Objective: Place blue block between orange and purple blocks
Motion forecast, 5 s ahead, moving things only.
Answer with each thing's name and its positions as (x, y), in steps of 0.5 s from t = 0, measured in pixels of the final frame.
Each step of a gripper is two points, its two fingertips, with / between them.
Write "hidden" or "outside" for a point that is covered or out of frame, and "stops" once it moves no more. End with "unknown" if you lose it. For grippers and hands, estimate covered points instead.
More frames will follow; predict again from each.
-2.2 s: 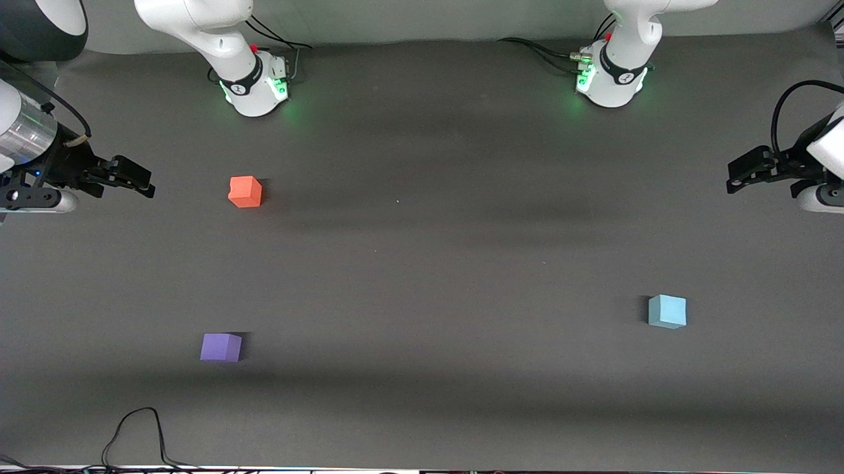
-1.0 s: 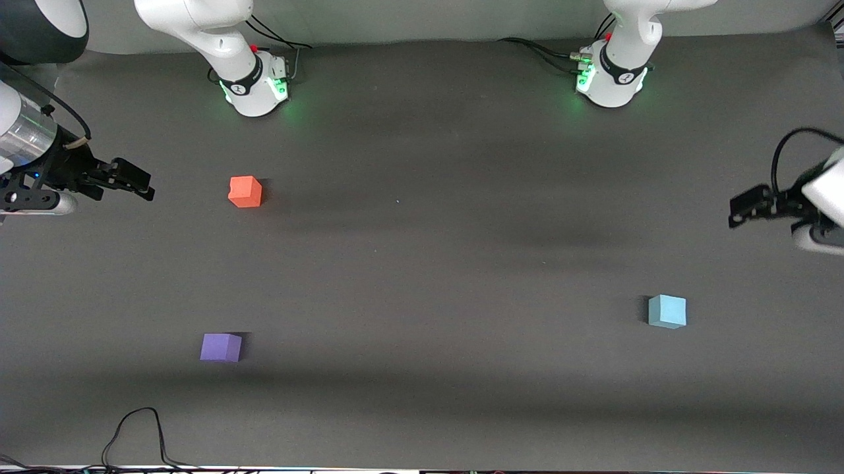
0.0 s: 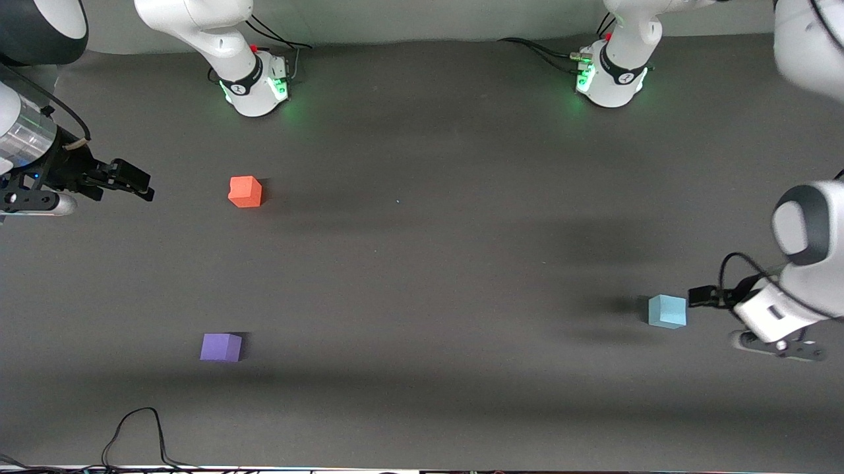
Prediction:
light blue block: (667, 311) (667, 311) (667, 311) (671, 312) (681, 305) (643, 283) (505, 254) hidden hidden hidden hidden
robot's left gripper: (693, 303)/(739, 310) (659, 313)/(698, 320) (648, 315)/(685, 322) (653, 317)/(675, 321) (677, 316)/(702, 320) (641, 296)/(669, 296) (482, 255)/(509, 252) (402, 245)/(424, 244) (396, 249)/(417, 249) (389, 252)/(423, 252) (432, 279)/(473, 276)
robot's right gripper: (103, 196)/(150, 197) (103, 196)/(149, 197) (103, 196)/(149, 197) (103, 196)/(149, 197) (102, 196)/(149, 197) (101, 198)/(147, 199) (100, 198)/(147, 199) (101, 198)/(147, 199) (102, 199)/(148, 200) (113, 203)/(160, 203) (184, 209)/(231, 209)

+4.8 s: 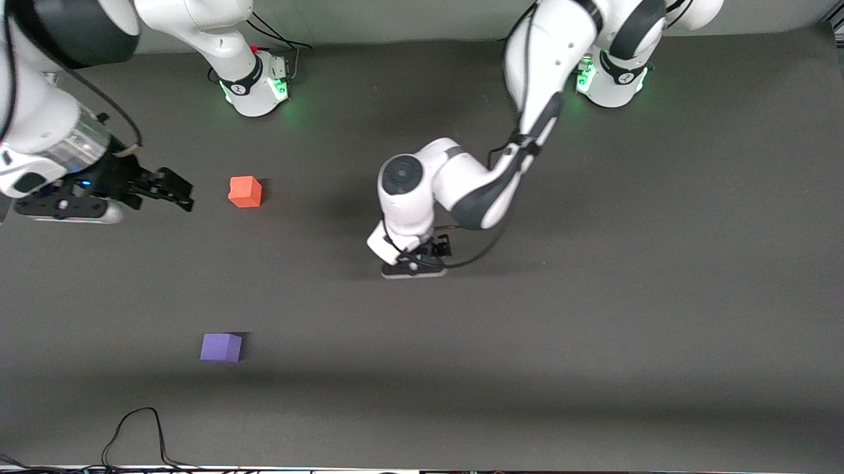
light blue block: hidden (409, 245) (409, 245) (409, 245) (409, 245) (352, 255) (306, 260) (261, 265) (239, 267) stops
robot's left gripper: (399, 263)/(437, 261) (528, 304)/(572, 302) (687, 277)/(738, 277) (736, 215)/(793, 214) (731, 202)/(790, 202) (732, 195)/(791, 196) stops
robot's right gripper: (144, 205)/(191, 207) (260, 219)/(305, 216) (363, 235)/(402, 234) (386, 246)/(420, 248) (396, 247)/(416, 248) (348, 250)/(368, 252) (231, 267)/(252, 267) (222, 267)/(241, 267) (227, 267)/(246, 267) (193, 260)/(229, 260) (130, 204)/(176, 205)

